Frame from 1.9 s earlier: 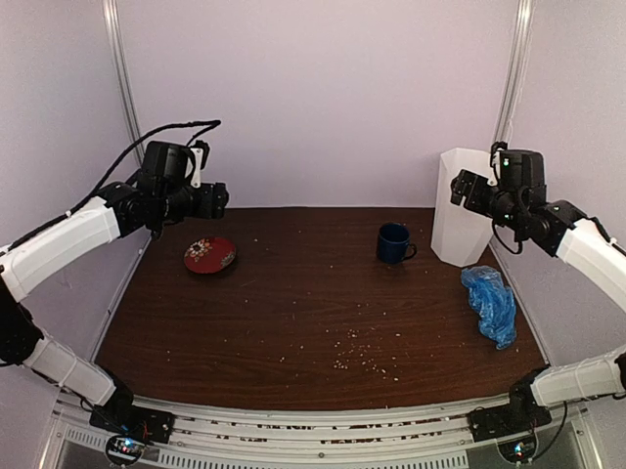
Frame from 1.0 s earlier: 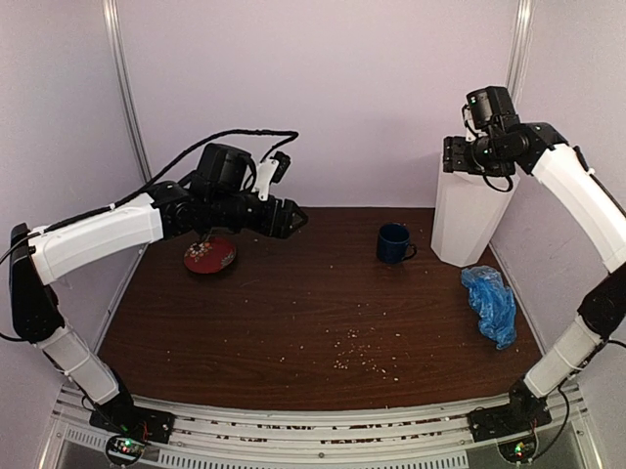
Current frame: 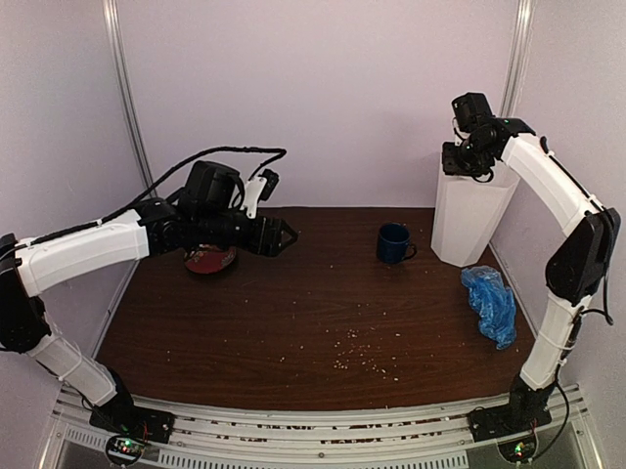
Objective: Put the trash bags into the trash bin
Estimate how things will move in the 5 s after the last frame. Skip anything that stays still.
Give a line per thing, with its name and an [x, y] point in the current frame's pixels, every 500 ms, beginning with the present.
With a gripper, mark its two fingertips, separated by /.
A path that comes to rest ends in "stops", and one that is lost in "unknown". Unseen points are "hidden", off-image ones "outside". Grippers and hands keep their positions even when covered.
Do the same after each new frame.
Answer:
white faceted trash bin: [471, 205] [471, 205] [482, 211] [493, 218] [460, 181] [403, 168] [339, 200] [329, 234] [337, 227] stops
left gripper: [297, 237]/[294, 234] [297, 244]/[294, 240] [297, 246]/[294, 242] [299, 248]/[297, 244] [294, 247]/[292, 243] [275, 252]/[273, 248] [250, 265]/[248, 260] [252, 272]/[250, 267] [260, 273]/[257, 268] [264, 273]/[261, 268] [268, 269]/[265, 265]
right gripper: [442, 166]/[448, 162] [441, 170]/[446, 167] [446, 177]/[450, 175] [457, 179]/[460, 177] [437, 138]/[440, 135] [387, 124]/[390, 121] [314, 163]/[317, 160] [286, 209]/[289, 206] [281, 211]/[284, 208] [283, 201]/[286, 198] [311, 179]/[316, 174]

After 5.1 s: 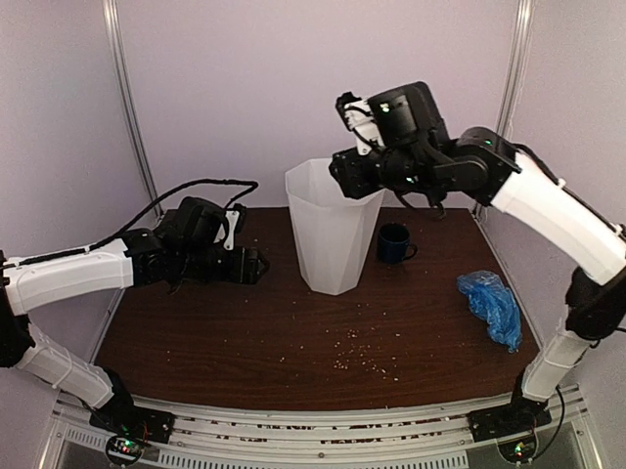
blue plastic trash bag: [493, 309] [493, 309] [493, 309] [488, 308] [433, 311] [350, 338] [345, 334] [348, 331] [338, 335] [327, 340] [318, 345]
left gripper: [269, 267]/[267, 263] [278, 266]/[275, 262] [282, 276]/[280, 273] [283, 277]/[280, 273] [283, 277]/[280, 273] [282, 280]/[279, 276] [288, 295]/[285, 291] [312, 307]/[310, 302] [317, 311]/[316, 306] [317, 314]/[316, 309] [321, 323]/[320, 319]
right gripper: [329, 170]/[335, 163] [453, 272]/[459, 268] [488, 280]/[495, 275] [481, 284]/[485, 282] [418, 293]/[421, 290] [336, 323]/[339, 320] [354, 300]/[359, 295] [372, 317]/[376, 312] [372, 327]/[376, 322] [368, 337]/[371, 332] [358, 349]/[361, 344]

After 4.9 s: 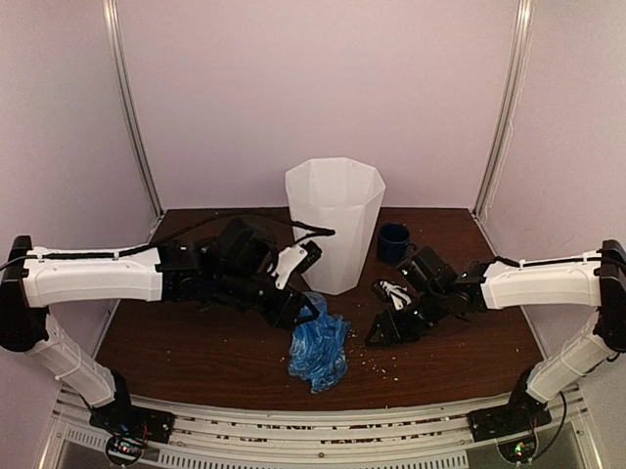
blue plastic trash bag: [318, 344] [318, 348] [298, 327] [292, 326] [304, 326] [307, 329] [300, 333] [293, 333] [294, 319] [310, 309] [320, 315]
left gripper: [318, 316]/[317, 312] [330, 343]/[328, 338] [290, 323]/[288, 319] [259, 292]/[258, 288] [282, 293]/[281, 288] [302, 296]/[301, 292] [287, 317]/[285, 312] [275, 330]/[273, 326] [270, 308]/[269, 304] [281, 295]/[280, 291] [293, 302]/[292, 298]
right gripper: [365, 344]/[368, 339] [340, 361]/[343, 356] [320, 321]/[323, 317] [314, 301]/[316, 297] [338, 321]/[341, 316] [344, 329]/[347, 323] [332, 334]/[335, 328] [308, 333]/[310, 329] [305, 307]/[307, 303] [316, 288]/[318, 284] [321, 297]/[323, 293]

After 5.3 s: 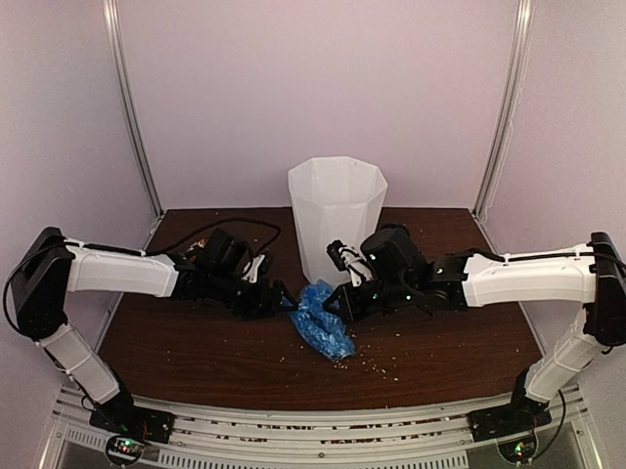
blue plastic trash bag: [322, 320] [309, 296] [284, 282] [281, 337] [284, 328] [289, 304] [296, 220] [326, 284] [359, 230] [359, 313] [385, 248]
left gripper: [297, 309]/[296, 304] [293, 281]/[291, 277] [259, 258]/[258, 255] [225, 342]/[224, 338] [244, 340]/[243, 336] [241, 320]/[240, 316] [227, 227]/[226, 223] [256, 310]/[255, 305] [285, 238]/[284, 233] [291, 334]/[289, 330] [299, 247]/[297, 241]
right gripper: [323, 308]/[325, 304] [309, 281]/[311, 277] [309, 267]/[311, 264] [344, 337]/[346, 333] [321, 326]/[323, 322] [338, 299]/[340, 295] [367, 227]/[369, 222] [417, 299]/[419, 294] [448, 231]/[450, 226] [444, 296]/[446, 292] [491, 213]/[494, 209]

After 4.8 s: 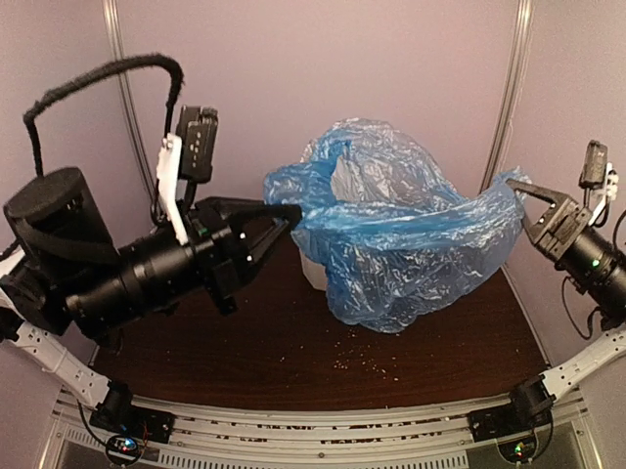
white faceted trash bin: [336, 222] [336, 222] [336, 222] [336, 222] [336, 222] [336, 222] [336, 222] [340, 227] [343, 233] [359, 243] [382, 263]
blue plastic trash bag: [393, 225] [368, 293] [341, 339] [291, 322] [300, 327] [299, 346] [298, 357] [298, 360] [297, 363] [292, 375] [271, 394]
left gripper: [300, 216]/[299, 209] [295, 307]/[293, 302] [273, 362]/[271, 359] [215, 333]/[213, 329] [249, 361]/[246, 358] [249, 374]/[246, 371] [247, 382]/[244, 378] [245, 387]/[243, 384] [244, 392]/[241, 389] [244, 395]/[241, 391] [240, 345]/[239, 339]
right gripper: [507, 184]/[510, 180] [460, 271]/[462, 267] [425, 328]/[427, 324] [405, 240]/[407, 232] [351, 182]/[359, 176] [355, 188]/[365, 182] [370, 186]/[375, 183] [377, 189]/[381, 186] [383, 194]/[386, 191] [401, 199]/[404, 196] [423, 208]/[427, 205]

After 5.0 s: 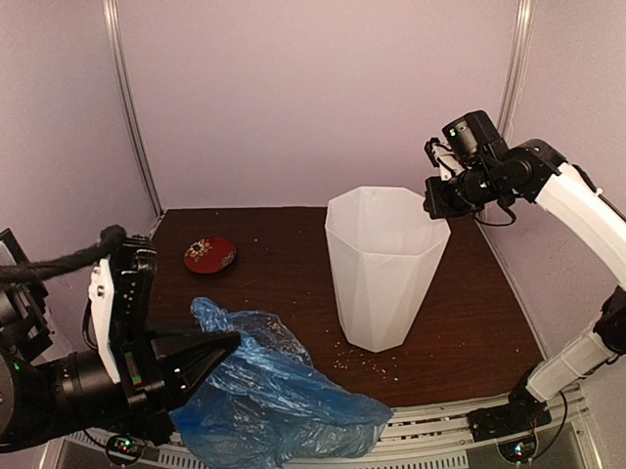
white faceted trash bin: [383, 264] [379, 277] [378, 283] [378, 283] [378, 283] [378, 283] [378, 283] [378, 283] [379, 283] [380, 283] [386, 282]
blue plastic trash bag: [270, 395] [285, 412] [279, 414] [280, 415] [279, 412] [278, 409] [277, 408] [280, 403] [297, 376] [300, 363] [304, 374]
left gripper: [240, 342]/[239, 335] [240, 363]/[238, 357] [230, 400]/[229, 395] [215, 414]/[214, 409] [202, 401]/[200, 398] [202, 390]/[200, 386] [203, 385]/[201, 381] [208, 376]/[206, 372] [233, 316]/[231, 312] [209, 297]/[206, 289] [227, 356]/[225, 351]
right gripper: [424, 208]/[428, 205] [422, 227]/[425, 223] [424, 213]/[428, 207] [431, 276]/[432, 270] [384, 350]/[388, 340] [321, 374]/[328, 367] [290, 386]/[298, 380] [302, 361]/[305, 357] [314, 331]/[316, 327] [320, 335]/[322, 331] [329, 335]/[331, 331]

